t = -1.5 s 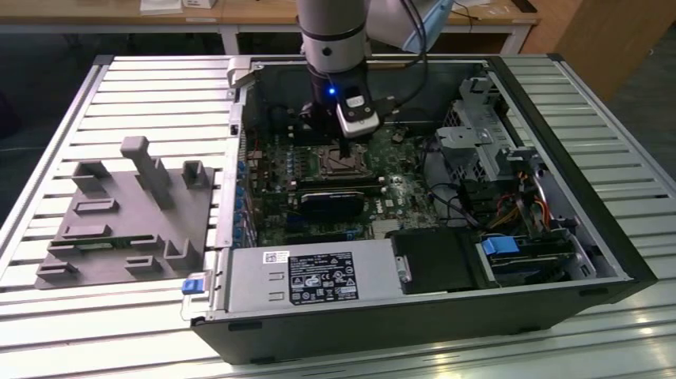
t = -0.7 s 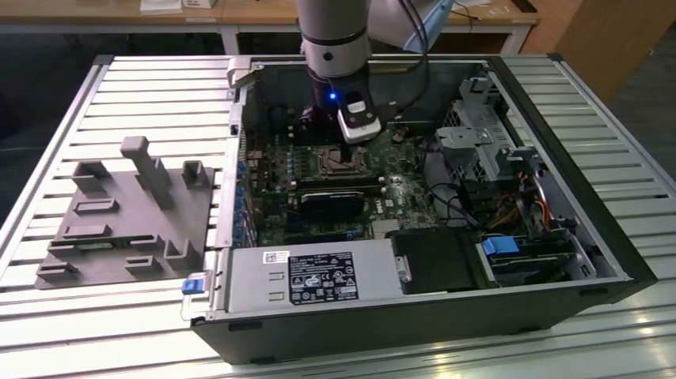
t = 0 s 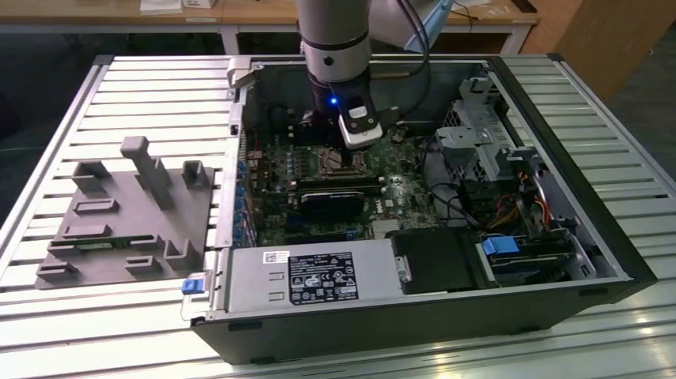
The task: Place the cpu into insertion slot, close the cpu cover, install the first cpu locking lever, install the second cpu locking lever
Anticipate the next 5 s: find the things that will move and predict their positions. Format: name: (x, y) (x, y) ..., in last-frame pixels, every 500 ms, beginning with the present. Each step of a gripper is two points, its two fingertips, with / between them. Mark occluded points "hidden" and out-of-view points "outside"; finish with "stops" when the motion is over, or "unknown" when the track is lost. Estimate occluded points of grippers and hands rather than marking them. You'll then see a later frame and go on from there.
gripper: (348, 167)/(348, 167) (345, 168)/(344, 168) (339, 168)/(339, 168) (339, 166)/(338, 166) (338, 165)/(338, 165) (338, 168)/(338, 168) (338, 168)/(337, 167) (337, 170)/(336, 170) (336, 172)/(335, 172) stops

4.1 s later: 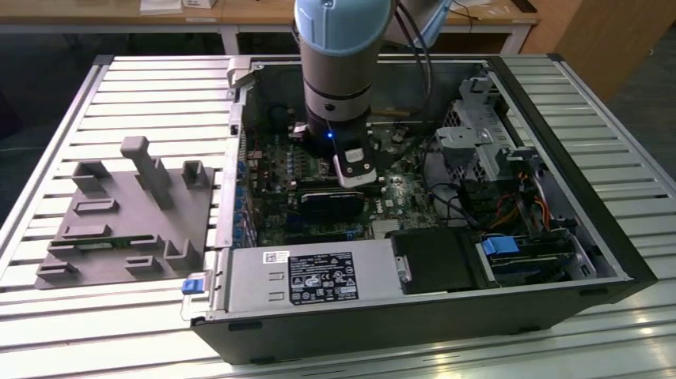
gripper: (336, 173)/(335, 172) (333, 173)/(333, 173) (330, 174)/(330, 174) (328, 174)/(328, 174) (326, 175)/(326, 175) (324, 176)/(324, 176) (322, 178)/(322, 178) stops

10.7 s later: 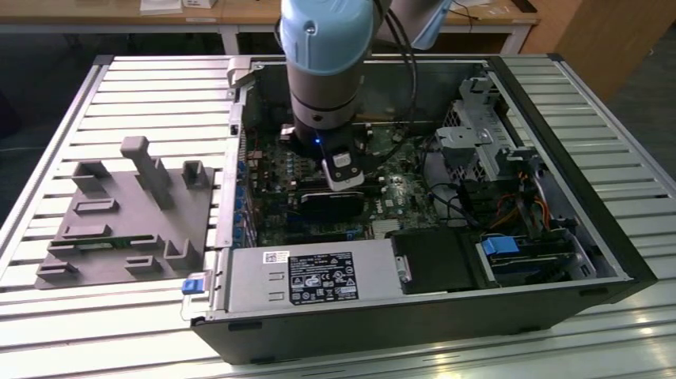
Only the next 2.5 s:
gripper: (323, 169)/(323, 169) (331, 168)/(331, 168) (339, 168)/(339, 168) stops

